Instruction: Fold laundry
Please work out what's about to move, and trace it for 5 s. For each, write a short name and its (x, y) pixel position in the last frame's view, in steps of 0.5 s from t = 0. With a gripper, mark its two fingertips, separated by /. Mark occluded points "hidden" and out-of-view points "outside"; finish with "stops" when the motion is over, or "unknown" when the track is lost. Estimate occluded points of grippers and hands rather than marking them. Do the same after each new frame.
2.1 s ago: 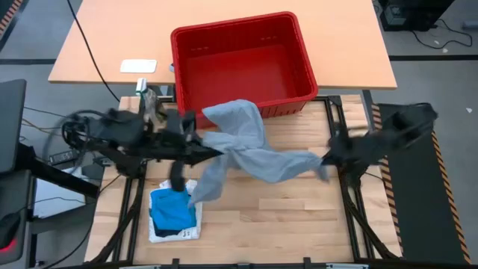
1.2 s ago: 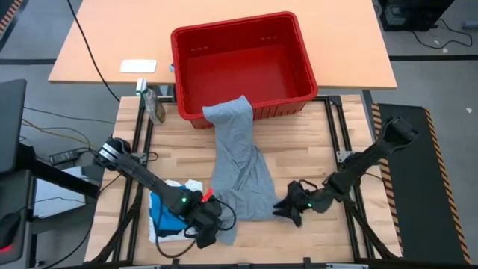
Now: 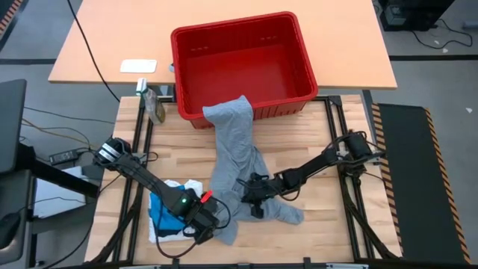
gray t-shirt: (242, 175) (242, 169) (242, 146) (256, 162) (270, 178) (289, 191) (293, 221) (297, 230) (302, 234) (301, 231) (285, 207)
robot's left gripper: (200, 219)/(200, 219) (194, 196)/(194, 196) (221, 183)/(221, 183) (229, 217)/(229, 217) (207, 257)/(206, 258) (205, 261)/(204, 261) (202, 259)/(202, 260) (200, 257)/(200, 258) outside (210, 256)/(210, 257) (213, 185)/(213, 186)
robot's right gripper: (242, 202)/(242, 201) (269, 174)/(269, 174) (306, 126)/(306, 126) (319, 144)/(319, 144) (371, 176)/(371, 176) (426, 182)/(426, 182) (402, 177)/(402, 177) (370, 213)/(370, 213) outside (367, 155)/(367, 155) (327, 130)/(327, 130)

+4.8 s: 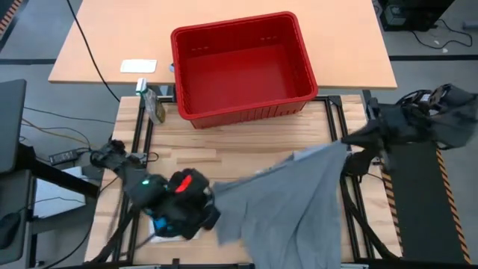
gray t-shirt: (290, 211) (278, 200) (270, 193) (267, 189) (266, 188) (269, 185) (274, 181) stops
red plastic bin: (243, 69) (243, 69) (243, 65) (242, 55) (242, 50) stops
robot's left gripper: (210, 198)/(210, 198) (210, 164)/(210, 164) (205, 129)/(206, 130) (205, 98)/(208, 102) (214, 101)/(217, 104) (231, 134)/(233, 137) (223, 126)/(226, 129) (238, 142)/(241, 145) (233, 162)/(237, 165) (226, 161)/(230, 168) (212, 166)/(210, 173)
robot's right gripper: (342, 142)/(342, 142) (314, 129)/(314, 129) (285, 119)/(286, 119) (278, 91)/(283, 86) (282, 109)/(286, 106) (292, 144)/(295, 141) (292, 116)/(295, 115) (288, 150)/(289, 148) (282, 172)/(282, 170) (283, 180)/(283, 180) (272, 186)/(273, 186)

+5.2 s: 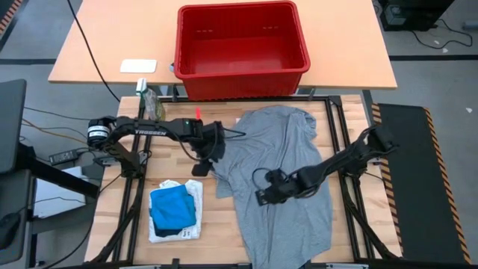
gray t-shirt: (274, 181) (274, 181) (274, 181) (278, 187) (285, 189) (291, 191) (291, 191) (285, 190) stops
robot's left gripper: (217, 163)/(214, 171) (221, 170)/(217, 177) (212, 169)/(209, 173) (203, 179)/(203, 179) (241, 146)/(241, 147) (247, 138)/(247, 139) (226, 144)/(227, 144) (218, 129)/(218, 129) (204, 124)/(210, 129) (196, 122)/(205, 128) (191, 148)/(201, 151)
robot's right gripper: (264, 197)/(264, 197) (265, 215)/(265, 215) (297, 217)/(297, 217) (320, 219)/(320, 218) (296, 171)/(296, 171) (282, 149)/(282, 149) (280, 154)/(280, 153) (274, 153)/(275, 152) (278, 160)/(278, 160) (280, 169)/(280, 168) (279, 168)/(280, 168)

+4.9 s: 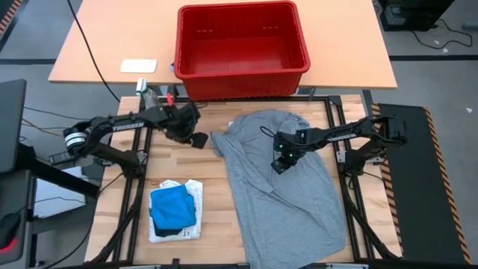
gray t-shirt: (282, 188) (282, 188) (282, 188) (282, 188) (282, 188) (282, 188) (282, 188) (282, 188) (271, 190) (256, 165) (250, 150)
robot's left gripper: (192, 143)/(201, 146) (205, 161)/(215, 160) (211, 175)/(221, 174) (217, 182)/(227, 180) (223, 173)/(232, 170) (235, 165)/(242, 166) (240, 167)/(242, 167) (238, 175)/(238, 175) (225, 169)/(225, 169) (204, 138)/(204, 138) (193, 121)/(194, 121)
robot's right gripper: (279, 169)/(280, 169) (279, 170)/(280, 170) (284, 179)/(285, 178) (290, 179)/(291, 179) (301, 175)/(302, 174) (301, 155)/(304, 153) (308, 155)/(315, 149) (298, 158)/(302, 155) (303, 153)/(303, 153) (315, 120)/(315, 120) (315, 96)/(315, 96)

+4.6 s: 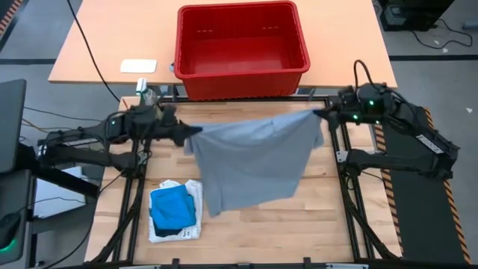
gray t-shirt: (252, 158) (249, 148) (246, 137) (246, 131) (249, 129) (261, 139) (254, 133) (243, 123) (257, 142) (257, 163) (261, 161)
robot's left gripper: (203, 130)/(203, 130) (195, 128)/(195, 128) (197, 117)/(197, 117) (199, 119)/(199, 119) (203, 102)/(203, 102) (206, 135)/(206, 135) (214, 156)/(214, 156) (196, 109)/(196, 109) (194, 163)/(195, 163) (207, 169)/(207, 169) (217, 136)/(218, 136)
robot's right gripper: (313, 113)/(313, 113) (315, 99)/(315, 98) (307, 95)/(307, 95) (309, 92)/(309, 92) (314, 80)/(314, 80) (332, 113)/(332, 113) (324, 131)/(324, 131) (317, 90)/(318, 90) (328, 142)/(328, 142) (318, 159)/(318, 159) (324, 150)/(324, 150)

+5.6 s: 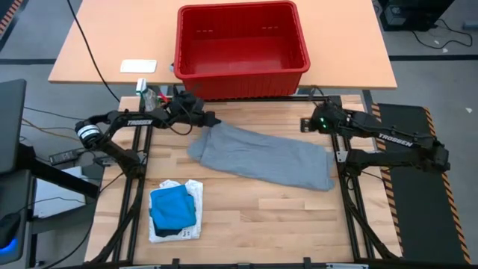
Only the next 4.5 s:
gray t-shirt: (261, 157) (261, 157) (264, 161) (263, 172) (262, 172) (259, 175) (256, 178) stops
robot's left gripper: (218, 122)/(221, 122) (213, 126)/(218, 126) (222, 151)/(225, 152) (213, 160)/(217, 161) (215, 150)/(220, 151) (217, 146)/(221, 147) (209, 154)/(212, 155) (208, 166)/(212, 168) (216, 174)/(223, 175) (227, 182)/(237, 179)
robot's right gripper: (308, 125)/(314, 125) (284, 143)/(288, 141) (297, 166)/(299, 165) (285, 166)/(286, 165) (296, 175)/(298, 174) (290, 194)/(291, 193) (274, 188)/(274, 188) (286, 200)/(286, 200) (268, 163)/(270, 161) (262, 156)/(266, 149)

